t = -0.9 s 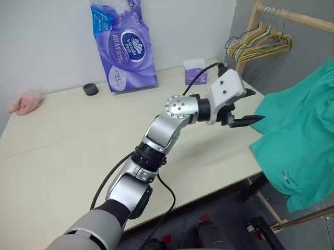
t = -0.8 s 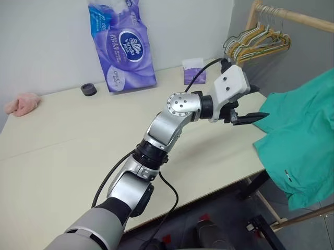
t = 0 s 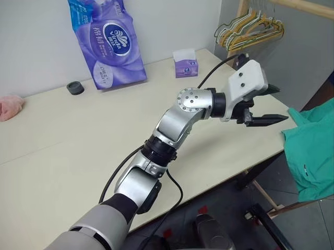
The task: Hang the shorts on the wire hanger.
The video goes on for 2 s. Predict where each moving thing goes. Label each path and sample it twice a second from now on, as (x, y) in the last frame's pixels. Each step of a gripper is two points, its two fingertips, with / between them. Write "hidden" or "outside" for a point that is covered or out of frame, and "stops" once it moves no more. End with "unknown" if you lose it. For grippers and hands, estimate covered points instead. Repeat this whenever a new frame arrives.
green shorts: (315, 148) (314, 146) (315, 146) (323, 162) (328, 201)
left gripper: (289, 117)/(280, 90) (283, 117)/(275, 90) (252, 115)/(240, 94) (154, 110)/(128, 107) (132, 120)/(106, 121)
right gripper: outside outside outside (211, 114)/(232, 101) (197, 124)/(216, 116)

